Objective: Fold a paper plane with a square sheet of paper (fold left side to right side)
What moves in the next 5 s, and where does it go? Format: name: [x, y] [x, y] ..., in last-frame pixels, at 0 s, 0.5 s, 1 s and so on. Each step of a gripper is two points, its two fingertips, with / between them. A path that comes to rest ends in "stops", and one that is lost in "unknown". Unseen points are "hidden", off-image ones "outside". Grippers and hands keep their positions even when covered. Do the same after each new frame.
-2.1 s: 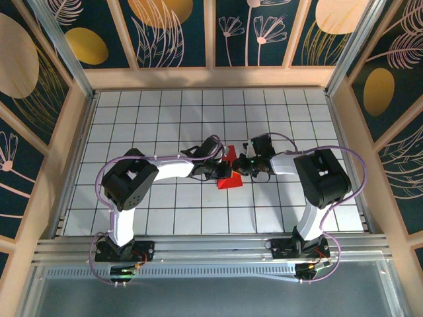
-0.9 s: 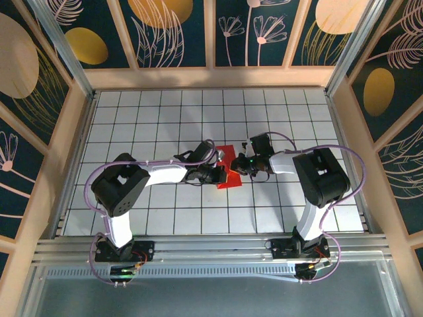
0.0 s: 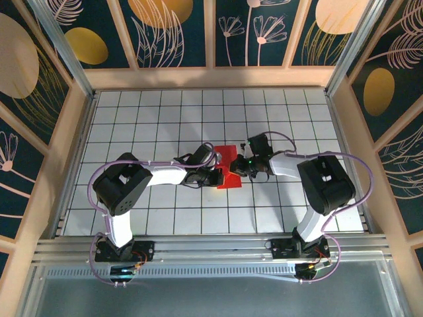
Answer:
robot's left gripper: [221, 182]/[221, 182] [221, 182]/[221, 182] [221, 181]/[221, 181] [221, 181]/[221, 181] [221, 181]/[221, 181] [227, 176]/[227, 176] [229, 175]/[229, 175] [227, 179]/[227, 179] [222, 183]/[222, 183] [219, 186]/[219, 186] [211, 175]/[215, 175]
robot's right gripper: [230, 171]/[230, 171] [226, 176]/[226, 176] [232, 172]/[232, 172] [242, 163]/[242, 163] [229, 167]/[229, 167] [230, 168]/[230, 168] [230, 168]/[230, 168] [230, 168]/[230, 168] [230, 168]/[230, 168] [230, 168]/[230, 168] [229, 161]/[231, 162]

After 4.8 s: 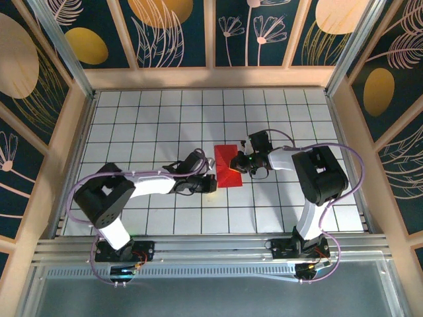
red paper sheet: [228, 166] [228, 166] [228, 166] [228, 166] [229, 166] [227, 165] [222, 164] [221, 163] [220, 162] [230, 144] [242, 123]
robot's left gripper: [215, 187]/[215, 187] [206, 165]/[216, 164] [214, 161]/[220, 161] [217, 165]/[221, 165] [218, 166]/[220, 166] [217, 166]/[217, 166] [214, 158]/[214, 158] [212, 159]/[212, 159] [211, 159]/[211, 159] [190, 148]/[207, 145] [185, 142]/[200, 141]
robot's right gripper: [230, 167]/[230, 168] [235, 150]/[244, 153] [241, 160]/[253, 164] [242, 160]/[254, 165] [241, 161]/[253, 165] [241, 162]/[252, 166] [231, 161]/[238, 165] [224, 163]/[229, 167] [222, 162]/[223, 163] [227, 151]/[227, 151] [246, 128]/[246, 128]

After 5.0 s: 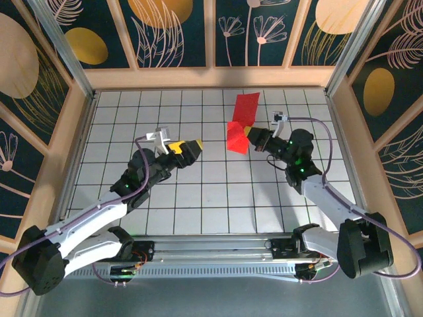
red paper sheet: [242, 123] [237, 116] [229, 123] [225, 126] [220, 129] [216, 139] [213, 152] [210, 166] stops
robot's left gripper: [185, 142]/[200, 141] [207, 143]/[214, 144] [220, 141]/[224, 143] [220, 140]/[221, 141] [217, 146]/[217, 146] [205, 147]/[205, 147] [195, 165]/[196, 165] [208, 176]/[211, 177] [224, 174]/[233, 175] [205, 156]/[217, 153] [181, 161]/[195, 154]
robot's right gripper: [245, 128]/[246, 128] [243, 125]/[243, 125] [235, 130]/[235, 130] [234, 131]/[234, 131] [238, 134]/[241, 133] [265, 139]/[282, 142] [277, 146]/[294, 152] [280, 147]/[297, 153] [275, 150]/[290, 154] [254, 162]/[256, 164] [224, 168]/[224, 168]

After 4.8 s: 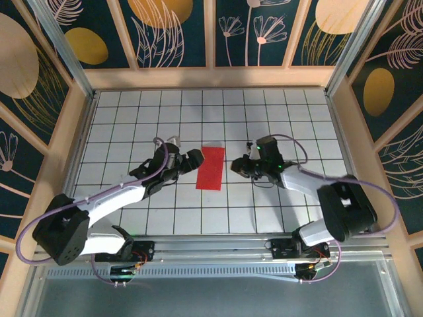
red paper sheet: [211, 168] [210, 169] [211, 170] [214, 172] [214, 172] [215, 172] [215, 172] [215, 172] [215, 172] [216, 173] [217, 175]
robot's left gripper: [187, 162]/[201, 155] [178, 161]/[192, 153] [185, 167]/[198, 161] [200, 175]/[207, 172] [201, 178]/[207, 177] [202, 178]/[206, 176] [204, 175]/[204, 175] [203, 175]/[203, 175] [204, 175]/[204, 175] [206, 176]/[207, 176] [200, 178]/[206, 172]
robot's right gripper: [230, 168]/[231, 168] [219, 169]/[220, 169] [220, 171]/[220, 171] [223, 173]/[223, 173] [223, 173]/[223, 174] [223, 174]/[223, 174] [225, 174]/[225, 174] [225, 174]/[235, 169] [213, 197]/[223, 185] [210, 187]/[214, 183] [213, 190]/[213, 189]

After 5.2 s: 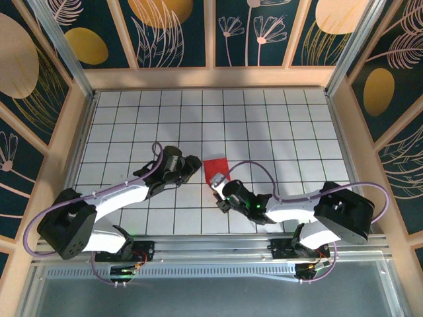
red paper sheet: [217, 176] [223, 177] stops
robot's left gripper: [194, 171]/[200, 164] [213, 159]/[215, 158] [226, 169]/[226, 169] stops
robot's right gripper: [216, 191]/[217, 191] [226, 193]/[226, 193] [225, 192]/[225, 192] [229, 191]/[229, 190] [232, 188]/[232, 188] [232, 186]/[232, 186] stops

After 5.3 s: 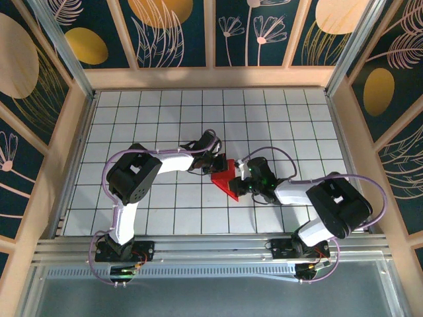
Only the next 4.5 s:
robot's left gripper: [225, 168]/[225, 168] [225, 169]/[225, 168] [225, 168]/[225, 168] [225, 168]/[225, 168] [225, 168]/[225, 168] [225, 169]/[225, 168] [225, 169]/[225, 168] [225, 168]/[225, 168] [213, 157]/[214, 157] [218, 179]/[219, 179]

